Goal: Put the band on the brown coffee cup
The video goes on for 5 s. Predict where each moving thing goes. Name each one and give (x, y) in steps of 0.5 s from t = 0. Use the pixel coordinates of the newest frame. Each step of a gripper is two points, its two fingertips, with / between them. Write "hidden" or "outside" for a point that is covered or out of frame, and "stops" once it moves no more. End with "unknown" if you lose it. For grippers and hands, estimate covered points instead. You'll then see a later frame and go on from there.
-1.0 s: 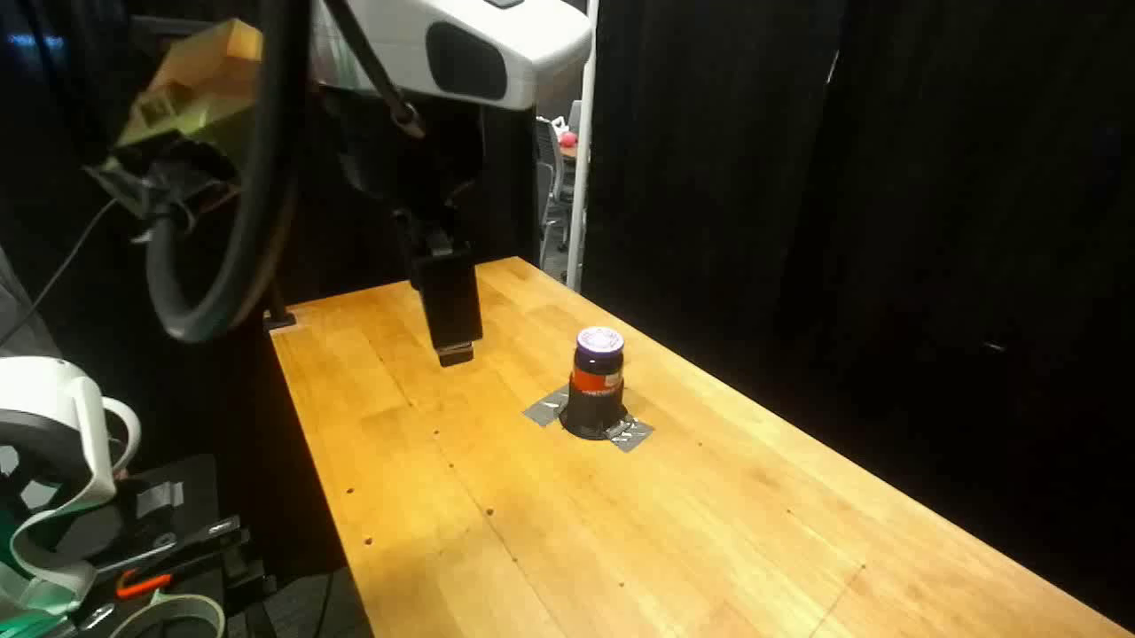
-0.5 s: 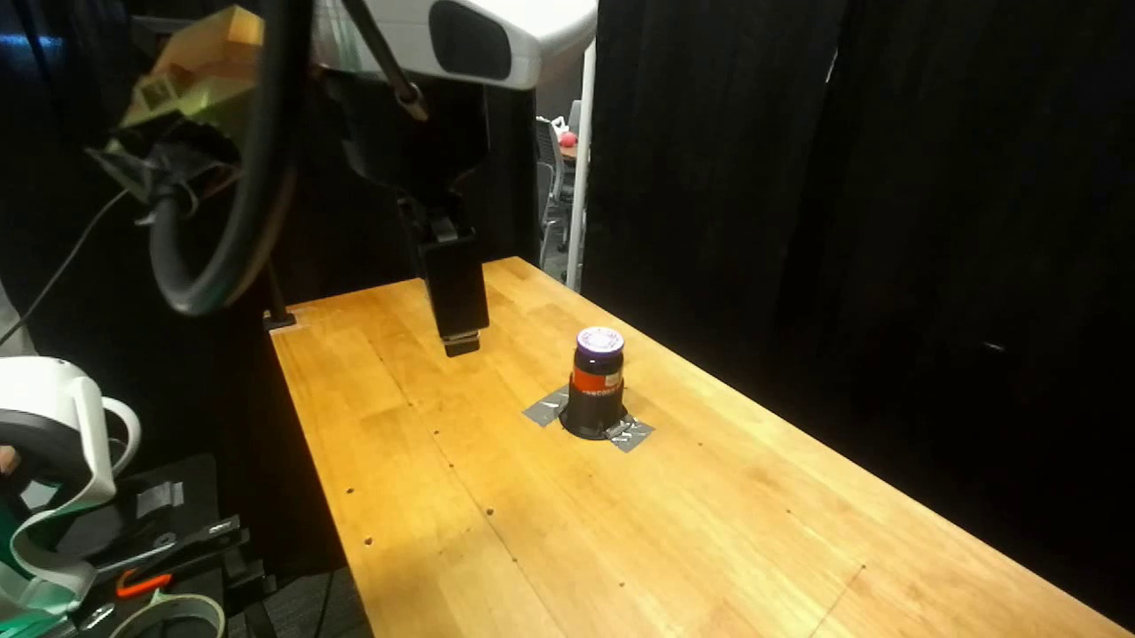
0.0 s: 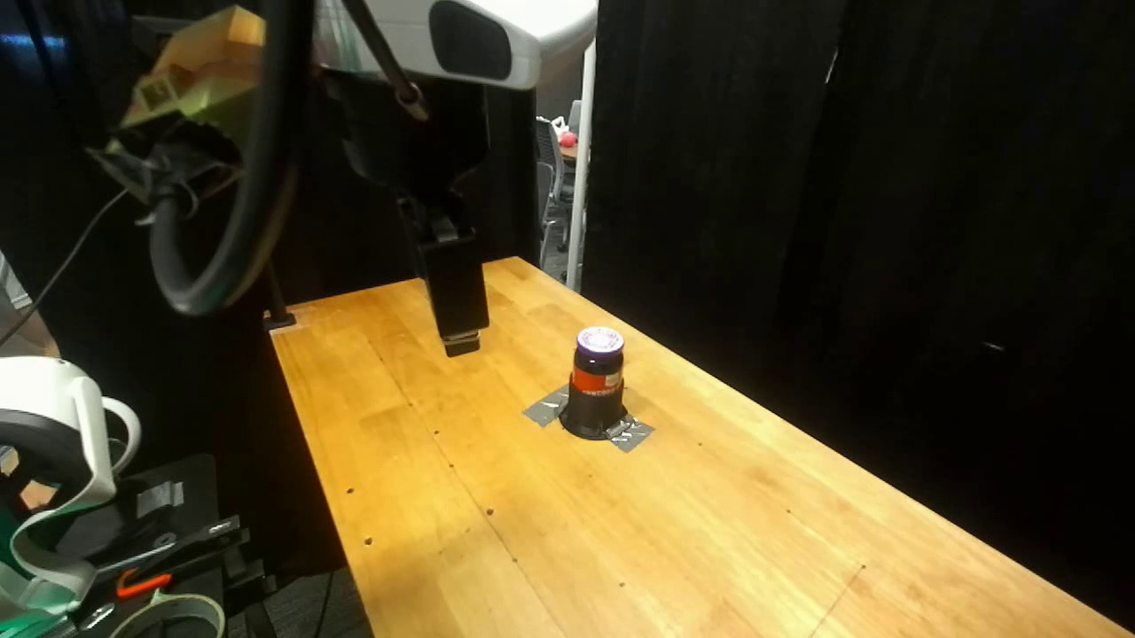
thin rubber band: (461, 337) (461, 337) (499, 308) (540, 278) (574, 271) (603, 283) (607, 303) (609, 323) (609, 342) (607, 350) (593, 357)
gripper: (463, 352)/(438, 273) (463, 352)/(438, 273) (487, 314)/(459, 272) (554, 290)/(516, 270) (603, 290)/(562, 270) (627, 304)/(583, 283) (638, 331)/(595, 307) (637, 350)/(595, 325) (631, 366)/(589, 339) (628, 375)/(586, 348) (615, 378)/(575, 346)

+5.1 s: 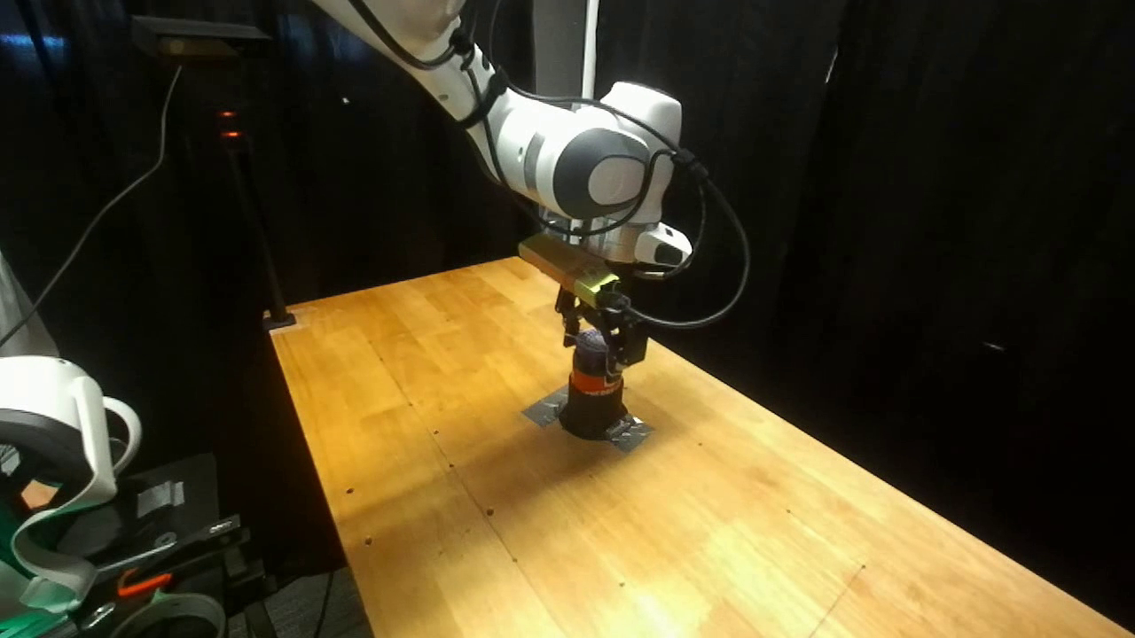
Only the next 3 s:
gripper: (611, 380)/(571, 347) (592, 397)/(552, 361) (598, 396)/(560, 361) (602, 400)/(564, 364) (585, 400)/(564, 379) (578, 383)/(577, 382) (577, 366)/(576, 365)

